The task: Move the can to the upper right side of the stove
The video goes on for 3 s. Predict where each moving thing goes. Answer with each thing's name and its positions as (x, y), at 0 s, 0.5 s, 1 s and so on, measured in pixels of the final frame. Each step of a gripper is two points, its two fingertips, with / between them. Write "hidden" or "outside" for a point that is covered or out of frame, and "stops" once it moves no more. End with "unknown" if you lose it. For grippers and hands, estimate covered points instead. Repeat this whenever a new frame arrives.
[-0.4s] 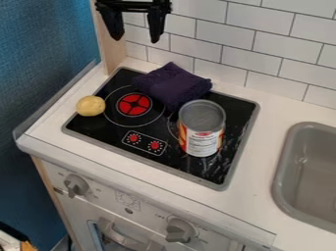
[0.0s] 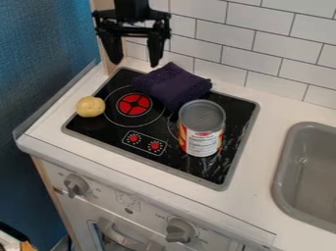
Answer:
tin can: (202, 128) (202, 128) (202, 128) (202, 128) (210, 122) (220, 111) (227, 101)
black robot gripper: (117, 64)/(154, 67) (131, 92)/(166, 99) (144, 121)/(179, 131) (158, 149)/(192, 164) (175, 142)/(208, 155) (191, 125)/(224, 136) (198, 115)/(230, 126)

